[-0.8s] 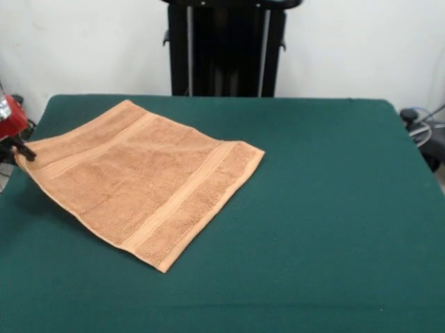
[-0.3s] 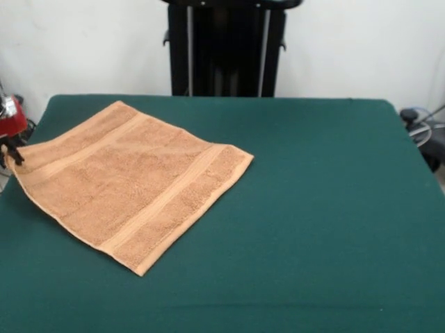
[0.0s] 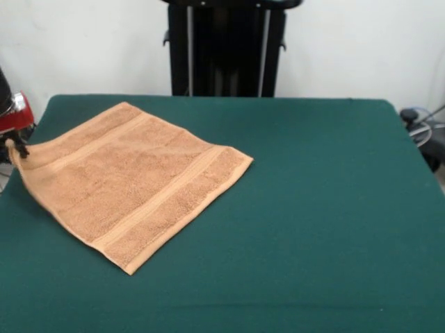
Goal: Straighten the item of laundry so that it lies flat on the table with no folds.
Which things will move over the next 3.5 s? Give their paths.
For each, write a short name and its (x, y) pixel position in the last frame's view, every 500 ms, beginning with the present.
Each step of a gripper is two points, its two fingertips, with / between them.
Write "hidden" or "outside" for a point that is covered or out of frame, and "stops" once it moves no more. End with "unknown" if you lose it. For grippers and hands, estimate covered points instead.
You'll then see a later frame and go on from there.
gripper: (22, 160)/(22, 160) (37, 145)/(13, 154) (32, 137)/(8, 146) (34, 128)/(10, 136) (45, 106)/(20, 113) (53, 94)/(29, 101) stops

